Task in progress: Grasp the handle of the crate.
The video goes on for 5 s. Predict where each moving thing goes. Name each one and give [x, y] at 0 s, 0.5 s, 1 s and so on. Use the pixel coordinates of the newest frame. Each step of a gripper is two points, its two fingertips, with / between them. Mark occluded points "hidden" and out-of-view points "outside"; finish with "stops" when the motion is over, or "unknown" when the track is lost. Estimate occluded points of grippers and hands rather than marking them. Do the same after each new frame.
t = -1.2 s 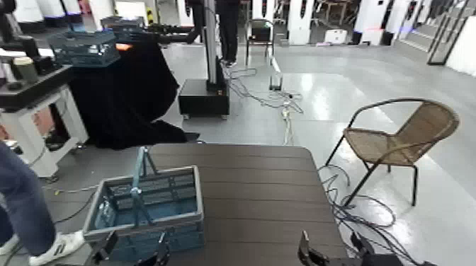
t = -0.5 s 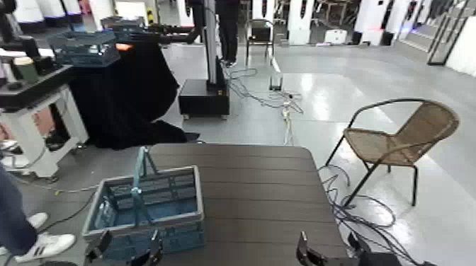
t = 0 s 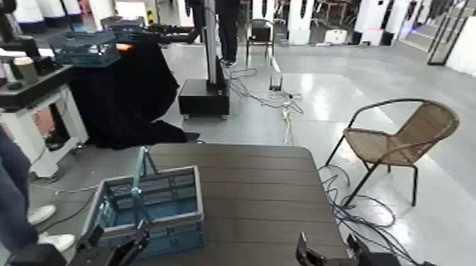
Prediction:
blue plastic crate with handle: [147, 212] [147, 212] [147, 212] [147, 212] [147, 212] [147, 212] [148, 212] [149, 212] [154, 214] [168, 217] [183, 226]
left gripper: [99, 227]/[143, 222] [99, 209]/[132, 202] [104, 193]/[123, 186] [113, 181]/[122, 173] [125, 177]/[133, 166] [135, 173]/[144, 160] [141, 172]/[148, 162] [146, 173]/[150, 167] [154, 174]/[156, 171] [163, 181]/[165, 177] [181, 192]/[182, 188]
right gripper: [302, 233]/[350, 235] [302, 233]/[348, 236] [300, 233]/[347, 236] [299, 232]/[345, 234] [296, 231]/[343, 234] [294, 230]/[341, 232] [294, 230]/[340, 232] [294, 230]/[339, 232] [295, 230]/[340, 233] [297, 229]/[342, 233] [298, 228]/[344, 232]

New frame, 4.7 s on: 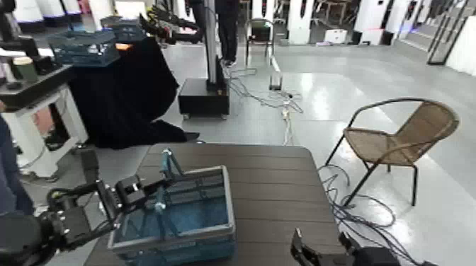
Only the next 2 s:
blue plastic crate with handle: [175, 218] [189, 231] [214, 242] [233, 249] [239, 250]
left gripper: [167, 184]/[168, 181] [190, 197]/[191, 193] [215, 214]/[215, 210] [232, 226]/[232, 221] [236, 228]/[235, 224]

